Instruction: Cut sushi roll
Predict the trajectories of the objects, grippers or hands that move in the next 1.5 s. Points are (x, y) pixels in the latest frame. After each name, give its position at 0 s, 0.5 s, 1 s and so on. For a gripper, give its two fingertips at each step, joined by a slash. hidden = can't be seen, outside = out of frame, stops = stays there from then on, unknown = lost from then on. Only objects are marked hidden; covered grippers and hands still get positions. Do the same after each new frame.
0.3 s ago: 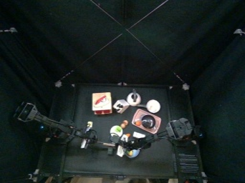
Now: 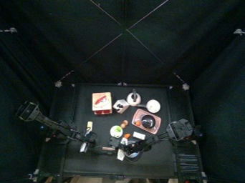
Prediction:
left gripper: (96, 147)/(97, 145) (97, 149)/(98, 147) (99, 150)/(99, 147) (100, 150)/(101, 148)

